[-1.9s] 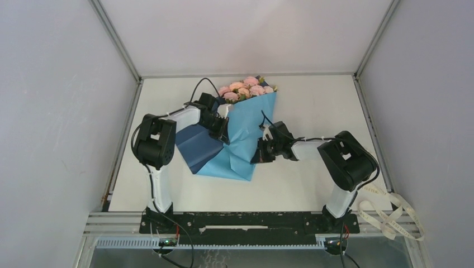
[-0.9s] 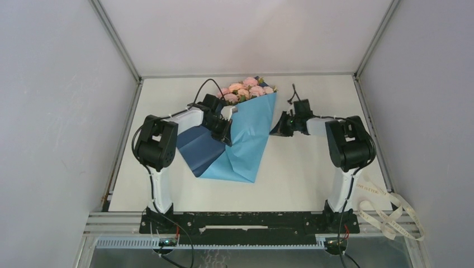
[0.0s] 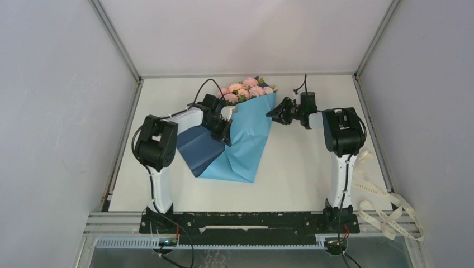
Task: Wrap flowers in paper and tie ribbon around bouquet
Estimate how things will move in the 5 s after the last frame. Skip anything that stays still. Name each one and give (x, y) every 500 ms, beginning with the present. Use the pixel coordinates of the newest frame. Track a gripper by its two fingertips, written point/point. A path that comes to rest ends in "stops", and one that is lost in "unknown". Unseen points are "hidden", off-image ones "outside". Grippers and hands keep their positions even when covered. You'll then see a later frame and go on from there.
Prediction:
robot's right gripper: (268, 114)/(271, 118) (268, 108)/(272, 113) (270, 103)/(271, 104) (272, 95)/(272, 95) (275, 101)/(280, 109) (263, 119)/(264, 120) (261, 129)/(263, 132) (257, 141)/(259, 143) (251, 155)/(252, 156) (245, 171)/(245, 171) (242, 183)/(242, 183)

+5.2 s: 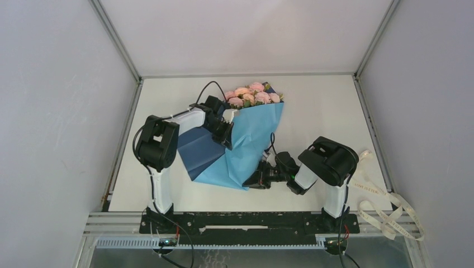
robot's left gripper: (232, 149)/(232, 149) (232, 149)/(232, 149) (232, 149)/(232, 149) (232, 149)/(232, 149) (231, 149)/(231, 149) (230, 172)/(230, 173) (233, 181)/(233, 181) (228, 183)/(228, 183) (208, 183)/(208, 183) (194, 185)/(194, 185) (169, 136)/(184, 135)
robot's right gripper: (242, 184)/(243, 184) (244, 185)/(244, 185) (246, 181)/(250, 183) (243, 151)/(243, 151) (233, 174)/(233, 174) (233, 173)/(233, 173) (233, 173)/(233, 173) (234, 173)/(234, 173) stops

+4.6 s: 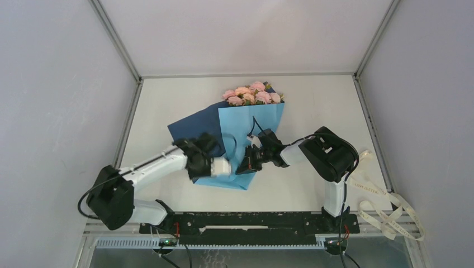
blue wrapping paper: (229, 141) (229, 141) (230, 140) (232, 139) (235, 139) (233, 139) (233, 139) (240, 138) (246, 137) stops
robot's left gripper: (198, 173)/(198, 177) (176, 152)/(189, 147) (189, 161)/(200, 149) (198, 155)/(206, 147) (207, 150)/(214, 146) (190, 146)/(197, 137) (190, 133)/(192, 131) (207, 126)/(207, 126) (240, 129)/(240, 129) (253, 131)/(253, 131) (253, 138)/(253, 138)
robot's right gripper: (237, 172)/(237, 172) (237, 172)/(237, 172) (237, 170)/(237, 170) (237, 169)/(237, 169) (237, 169)/(237, 169) (237, 169)/(237, 169) (237, 169)/(237, 169) (237, 169)/(237, 169) (237, 167)/(237, 167) (237, 160)/(237, 160) (263, 148)/(265, 150)

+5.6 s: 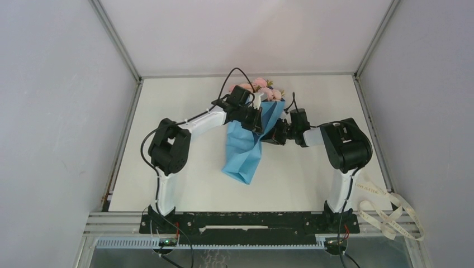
blue wrapping paper: (250, 135) (250, 134) (251, 134) (252, 134) (253, 134) (257, 134) (262, 134) (263, 134) stops
robot's left gripper: (264, 133)/(264, 133) (262, 137)/(262, 137) (262, 138)/(262, 138) (261, 136)/(264, 138) (245, 129)/(246, 130) (253, 162)/(254, 167) (262, 170)/(262, 179) (270, 157)/(271, 161) (278, 167)/(278, 176) stops
robot's right gripper: (261, 139)/(261, 139) (274, 118)/(281, 123) (267, 109)/(274, 116) (271, 117)/(271, 117) (274, 114)/(274, 114) (273, 113)/(273, 113) (271, 114)/(271, 114) (271, 114)/(271, 114) (271, 117)/(271, 117) (281, 115)/(287, 118) (286, 163)/(293, 167)

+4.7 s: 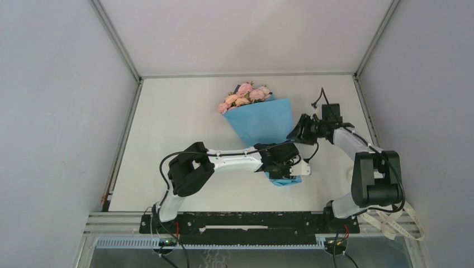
blue wrapping paper: (267, 134) (267, 134) (266, 136) (267, 137) (268, 137) (266, 138) (261, 139) (250, 143) (242, 143) (230, 131) (225, 127)
bunch of pink flowers: (253, 115) (253, 115) (253, 115) (255, 116) (256, 116) (255, 117) (252, 117) (243, 119) (238, 118) (229, 109) (225, 105)
robot's left gripper: (280, 166)/(280, 176) (280, 165)/(280, 176) (277, 169)/(276, 180) (281, 180)/(280, 191) (279, 184)/(278, 186) (279, 184)/(278, 187) (272, 183)/(270, 191) (249, 190)/(246, 200) (236, 146)/(240, 155) (231, 151)/(240, 169) (224, 151)/(233, 169)
robot's right gripper: (287, 137)/(294, 140) (285, 164)/(287, 165) (284, 166)/(284, 166) (284, 168)/(284, 168) (288, 168)/(293, 171) (285, 159)/(295, 165) (278, 165)/(278, 165) (261, 170)/(261, 170) (252, 169)/(252, 169) (233, 151)/(233, 151) (227, 149)/(227, 149)

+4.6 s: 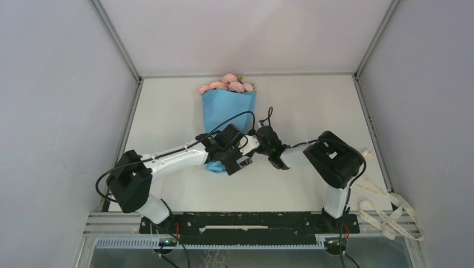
cream ribbon: (382, 201) (382, 201) (382, 201) (382, 201) (382, 201) (382, 201) (382, 201) (364, 182) (332, 154) (311, 172) (314, 173)
robot's left gripper: (227, 150)/(236, 169) (225, 151)/(233, 169) (225, 162)/(227, 179) (225, 166)/(225, 181) stops
robot's right gripper: (229, 146)/(229, 146) (226, 150)/(226, 150) (226, 155)/(226, 155) (232, 154)/(238, 159) (274, 121)/(286, 126) (369, 139)/(379, 154) (358, 150)/(365, 160) (344, 136)/(344, 136) (307, 84)/(307, 84) (281, 166)/(284, 167) (272, 147)/(281, 149)

